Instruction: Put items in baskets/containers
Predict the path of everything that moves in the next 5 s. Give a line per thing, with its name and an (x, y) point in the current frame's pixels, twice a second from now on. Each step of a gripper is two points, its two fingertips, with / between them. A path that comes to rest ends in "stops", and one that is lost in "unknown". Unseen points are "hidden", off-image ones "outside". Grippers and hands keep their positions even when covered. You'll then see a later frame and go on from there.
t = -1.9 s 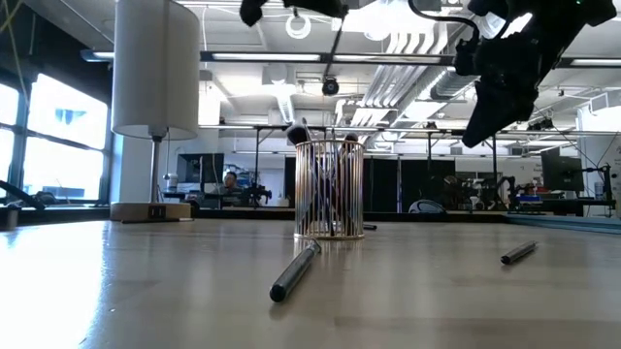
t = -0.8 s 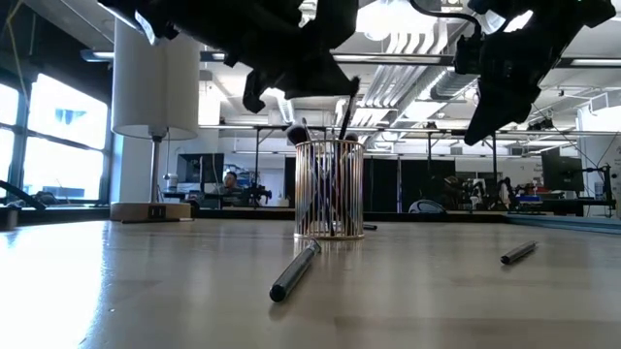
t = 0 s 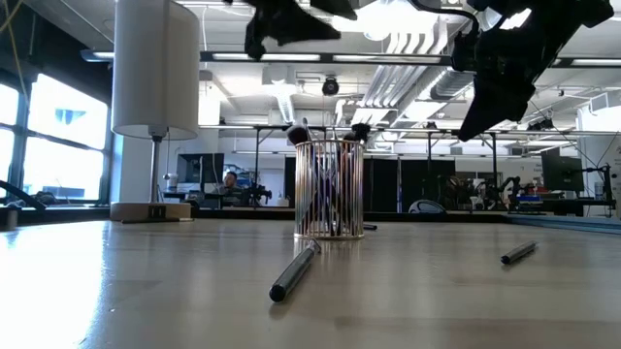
flat-tipped makeup brush: hidden hidden hidden hidden hidden hidden hidden (582, 159) (452, 85) (353, 50) (352, 103)
robot's left gripper: (340, 33)/(356, 18) outside (187, 122)/(187, 122) (103, 145)/(103, 145) (101, 136)/(101, 136) (101, 136)/(101, 136) (104, 135)/(104, 135) (135, 124)/(135, 124) (151, 134)/(151, 134) (179, 132)/(179, 132) (182, 132)/(182, 131)
robot's right gripper: (461, 138)/(461, 139) (464, 138)/(464, 139) (490, 132)/(490, 132) outside outside outside outside (550, 174)/(550, 174) (408, 41)/(408, 41) (331, 41)/(331, 41) (324, 100)/(324, 101)

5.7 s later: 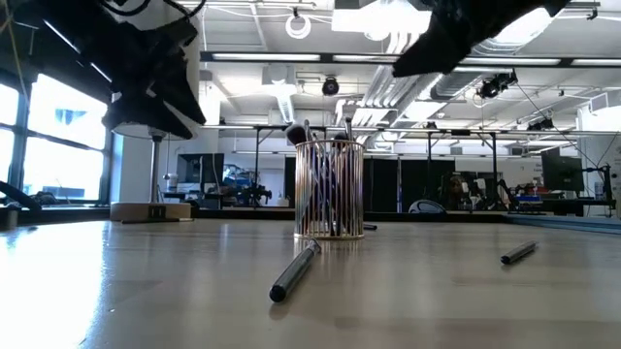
robot's left gripper: (194, 132)/(206, 120) (130, 199)/(147, 200) (131, 207)/(145, 211) (132, 223)/(145, 227) (134, 228)/(140, 229) (133, 233)/(134, 233) (125, 232)/(125, 232) (123, 231)/(129, 231) (162, 204)/(174, 204) (187, 202)/(198, 200) (191, 227)/(202, 227)
robot's right gripper: (392, 66)/(391, 73) (411, 92)/(414, 95) (410, 98)/(415, 101) stops

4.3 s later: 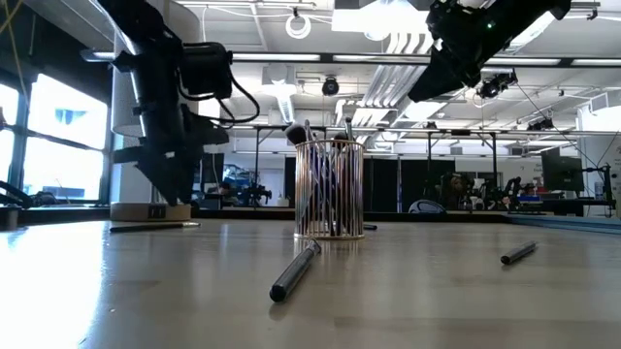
thin black makeup brush: (155, 227) (155, 227) (155, 227) (179, 207) (261, 102) (322, 82) (336, 128) (339, 175) (335, 185) stops
robot's left gripper: (176, 203)/(187, 202) (193, 221)/(204, 220) (191, 229)/(198, 229) (219, 205)/(219, 205) (274, 96)/(274, 96) (338, 10)/(338, 10) (338, 85)/(338, 85) (346, 121)/(350, 118) (306, 66)/(318, 57) (228, 106)/(229, 106) (195, 137)/(195, 137)
robot's right gripper: (410, 97)/(413, 100) (410, 97)/(414, 100) (410, 97)/(414, 100) (410, 97)/(414, 100) (425, 113)/(429, 115) (430, 114)/(433, 117) (436, 104)/(437, 108) (436, 103)/(438, 106) (431, 98)/(433, 102) (374, 95)/(380, 101) (330, 145)/(339, 147)

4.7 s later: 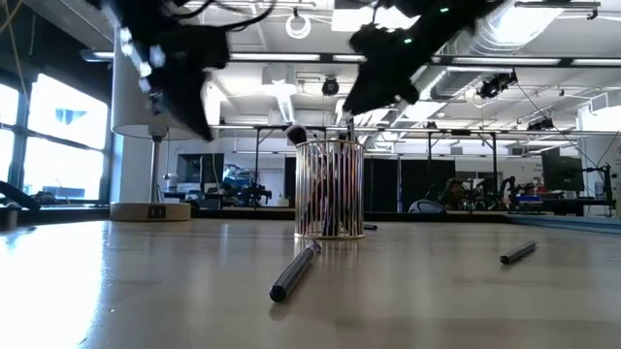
black makeup brush: (345, 226) (345, 226) (345, 226) (345, 226) (352, 225) (368, 155) (387, 89) (351, 76) (332, 145) (342, 174) (342, 174)
robot's left gripper: (215, 136)/(215, 136) (186, 139)/(186, 139) (168, 152)/(168, 152) (154, 159)/(154, 159) (149, 161)/(149, 161) (158, 155)/(158, 155) (191, 130)/(191, 130) (205, 116)/(205, 116) (205, 115)/(205, 115) (216, 108)/(216, 103) (237, 93)/(244, 78)
robot's right gripper: (346, 107)/(353, 112) (326, 168)/(335, 169) (323, 209)/(333, 209) (327, 225)/(335, 225) (339, 222)/(339, 222) (341, 151)/(341, 151) (380, 84)/(380, 84) (347, 9)/(347, 9) (321, 101)/(321, 101) (330, 89)/(332, 97) (421, 113)/(427, 124)

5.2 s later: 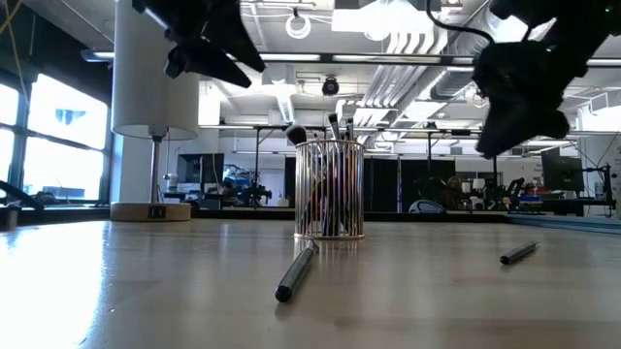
black and silver makeup brush: (297, 270) (297, 270) (297, 270) (297, 270) (294, 271) (292, 232) (319, 78) (356, 33) (357, 46) (329, 91) (322, 159)
robot's left gripper: (250, 83)/(262, 69) (288, 111)/(323, 94) (279, 220)/(326, 210) (296, 257)/(342, 248) (306, 257)/(308, 257) (310, 230)/(310, 230) (333, 22)/(333, 22) (383, 11)/(383, 11) (375, 9)/(375, 9) (327, 38)/(327, 38) (332, 100)/(332, 98)
robot's right gripper: (475, 148)/(481, 155) (509, 163)/(510, 166) (518, 164)/(516, 167) (519, 164)/(517, 167) (518, 164)/(517, 167) (518, 164)/(517, 167) (513, 160)/(511, 164) (490, 148)/(492, 153) (466, 135)/(470, 141) (444, 115)/(449, 123) (438, 110)/(444, 119)

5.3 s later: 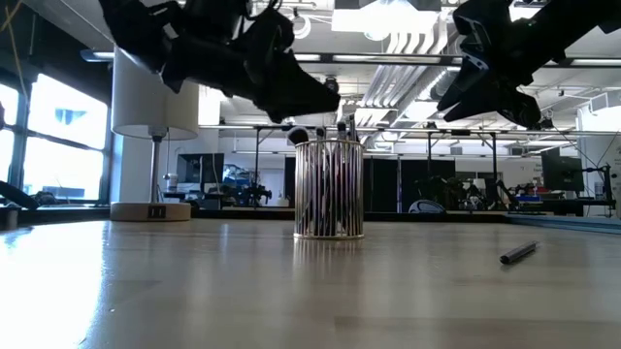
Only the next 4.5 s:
black and silver makeup brush: (519, 252) (519, 252) (519, 252) (519, 252) (519, 252) (519, 252) (536, 251) (565, 249) (519, 225) (433, 123)
robot's left gripper: (338, 101)/(339, 96) (340, 46)/(346, 35) (255, 67)/(263, 57) (149, 162)/(149, 162) (93, 154)/(93, 154) (92, 145)/(92, 145) (87, 148)/(87, 148) (86, 150)/(85, 150) (93, 145)/(93, 145) (123, 123)/(123, 123)
robot's right gripper: (438, 109)/(444, 118) (442, 109)/(446, 118) (440, 108)/(443, 116) (425, 90)/(426, 91) (468, 141)/(469, 141) (516, 208)/(545, 209) (527, 248)/(549, 250) (523, 245)/(524, 245) (453, 201)/(453, 201) (403, 96)/(403, 96)

